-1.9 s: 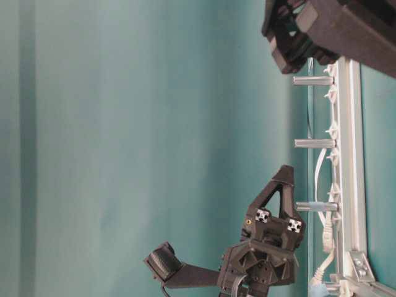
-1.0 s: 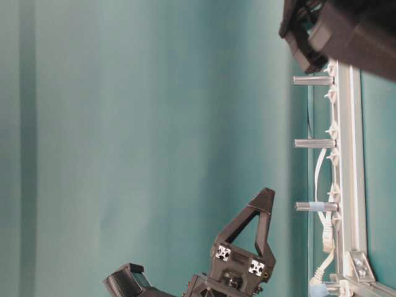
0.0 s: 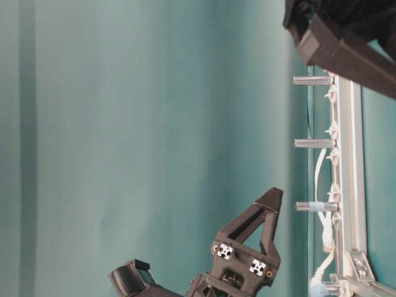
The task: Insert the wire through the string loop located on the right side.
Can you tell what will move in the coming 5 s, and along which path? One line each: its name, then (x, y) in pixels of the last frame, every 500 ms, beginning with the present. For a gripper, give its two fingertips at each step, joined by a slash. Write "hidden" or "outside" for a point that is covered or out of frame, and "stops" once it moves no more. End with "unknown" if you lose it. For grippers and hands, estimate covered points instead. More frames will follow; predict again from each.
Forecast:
left gripper: (278, 189)/(277, 188) (279, 189)/(277, 188) (280, 189)/(278, 189) (287, 193)/(286, 193) (289, 193)/(287, 193) stops

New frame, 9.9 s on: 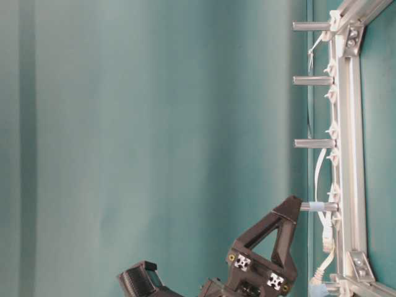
left gripper: (298, 197)/(296, 197) (323, 212)/(317, 211) (351, 231)/(343, 228) (386, 255)/(378, 250) (392, 209)/(384, 204) outside outside outside outside outside outside

